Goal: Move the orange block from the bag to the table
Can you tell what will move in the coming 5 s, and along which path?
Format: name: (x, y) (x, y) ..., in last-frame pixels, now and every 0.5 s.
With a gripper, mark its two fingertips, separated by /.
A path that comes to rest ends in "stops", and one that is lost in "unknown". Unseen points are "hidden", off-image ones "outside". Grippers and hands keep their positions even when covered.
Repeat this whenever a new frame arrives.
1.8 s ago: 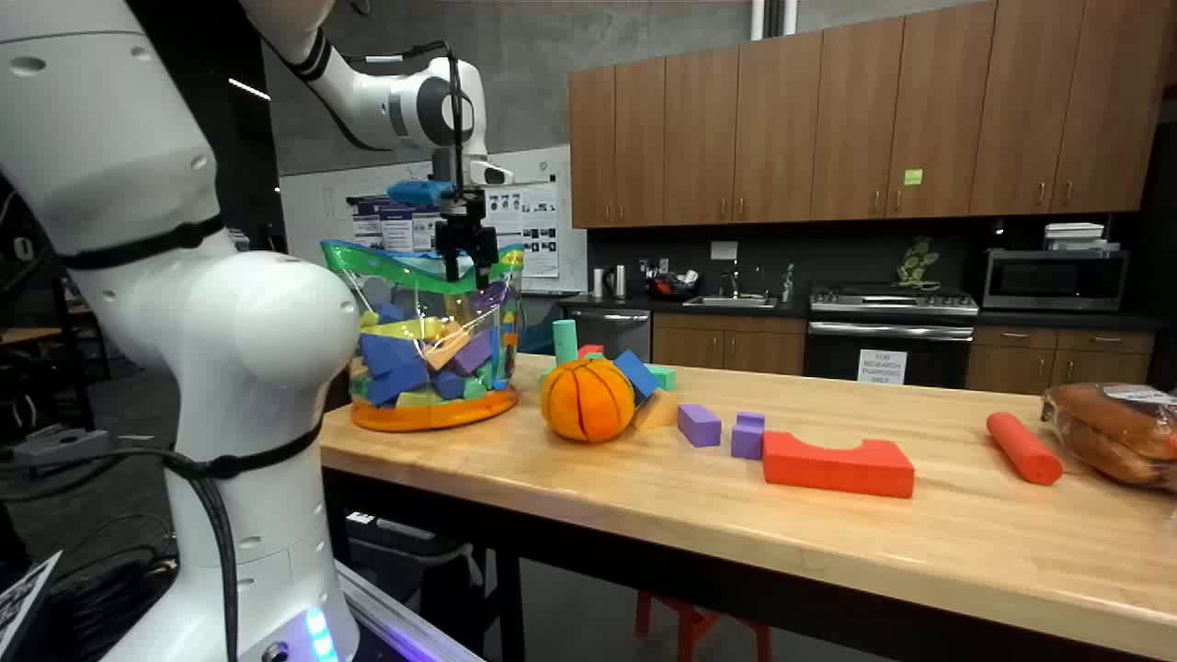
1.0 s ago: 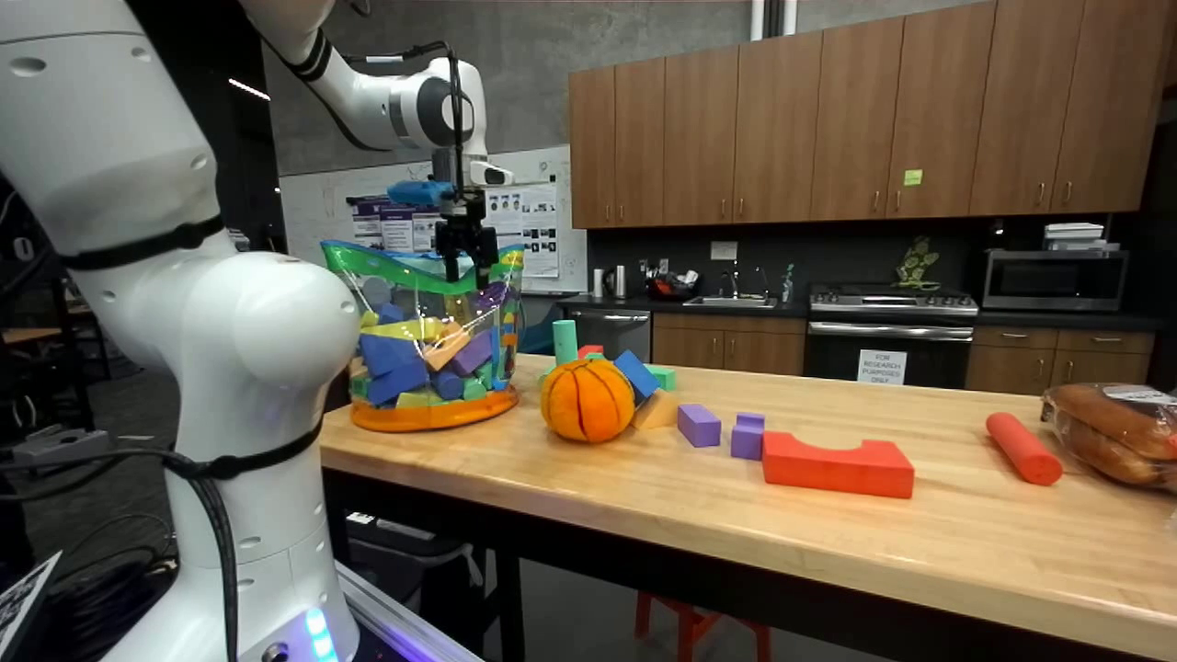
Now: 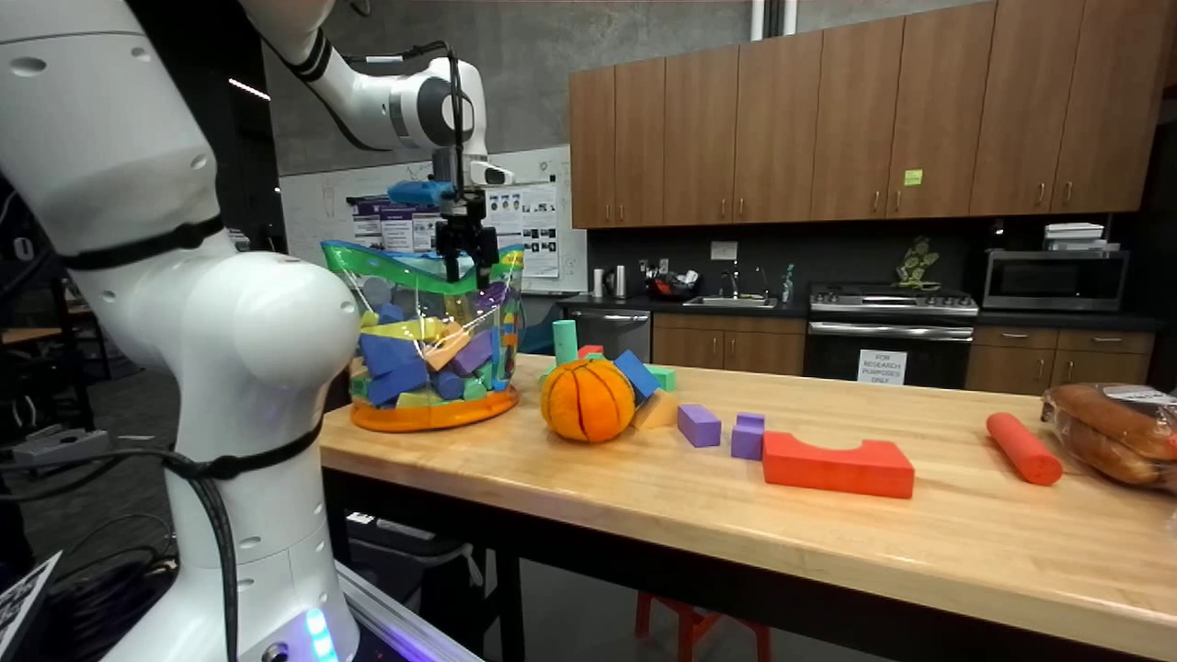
gripper: (482, 291)/(454, 283) (504, 259)/(473, 258) (509, 194)/(476, 200) (483, 190)/(448, 200) (473, 226)/(437, 234) (465, 285)/(430, 290) (455, 310)/(423, 312) (471, 288)/(441, 291) (469, 273)/(439, 274) stops

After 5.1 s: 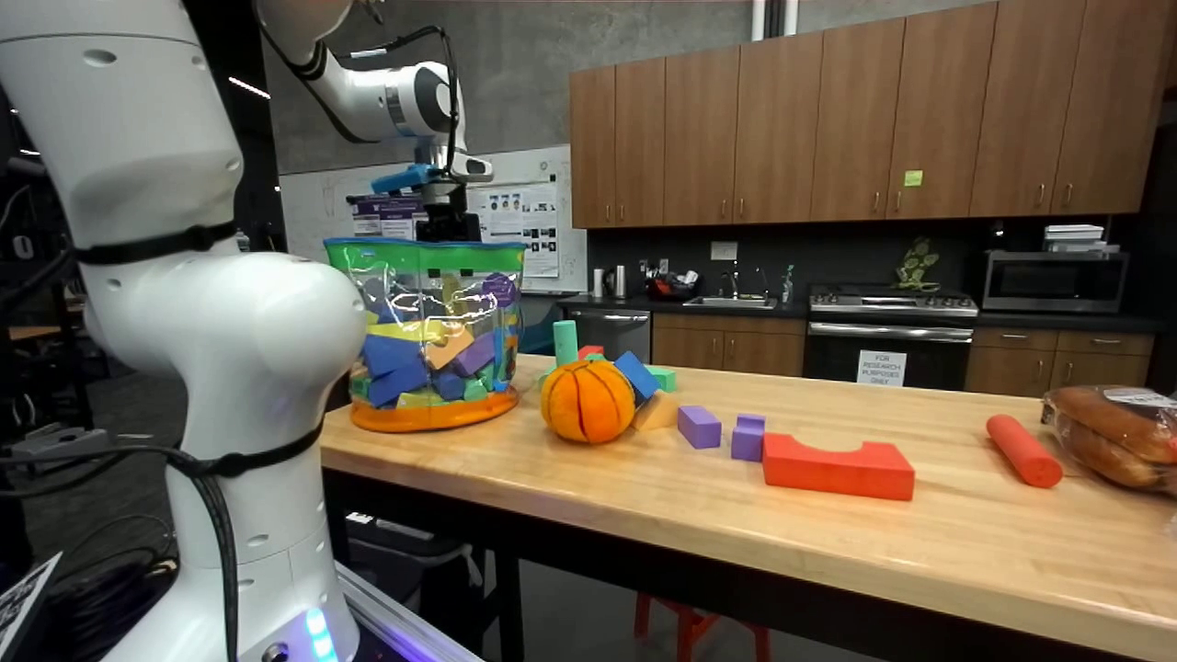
gripper: (466, 278)/(436, 279) (453, 299)/(423, 298) (452, 315)/(421, 313) (455, 324)/(424, 322) (442, 311)/(409, 306) (430, 314)/(396, 308) (440, 318)/(407, 312) (442, 322)/(409, 316) (441, 327)/(408, 321) (438, 337)/(404, 330) (427, 332)/(410, 329)

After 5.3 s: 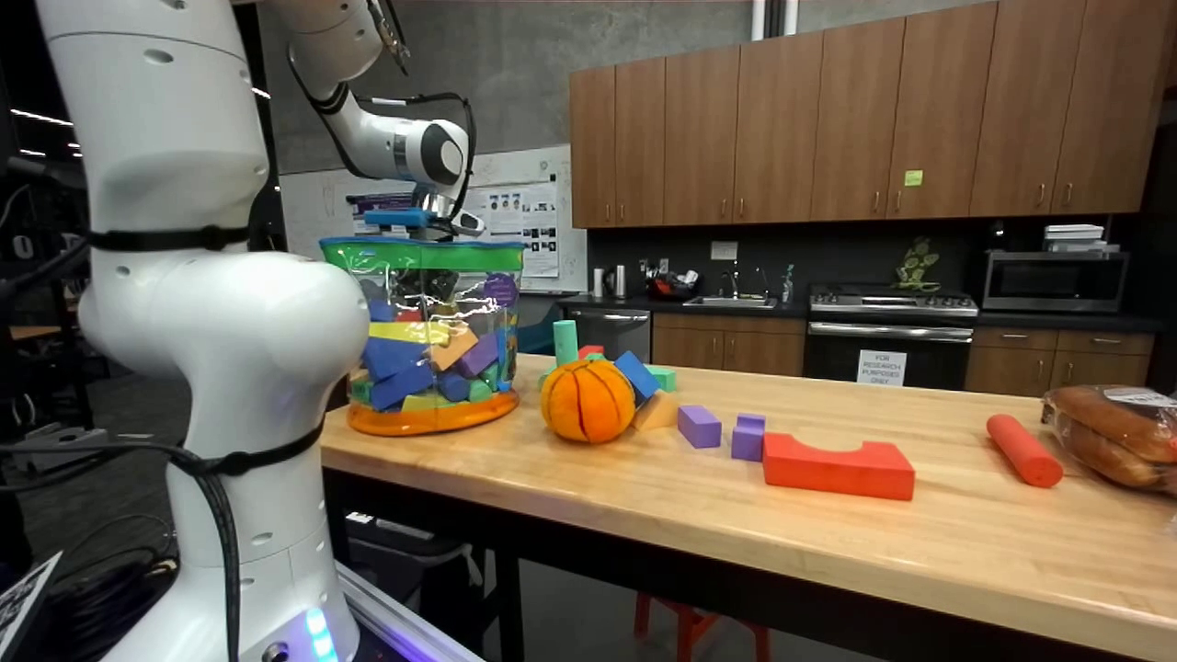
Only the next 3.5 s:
orange semicircle block: (410, 327) (415, 310) (441, 265) (471, 220) (503, 212) (544, 249) (591, 314) (639, 378)
gripper: (424, 325)/(411, 323) (430, 310)/(417, 309) (462, 264)/(450, 264) (485, 203)/(475, 204) (515, 196)/(508, 196) (560, 227)/(554, 226) (614, 247)/(607, 245) (632, 259)/(617, 255)

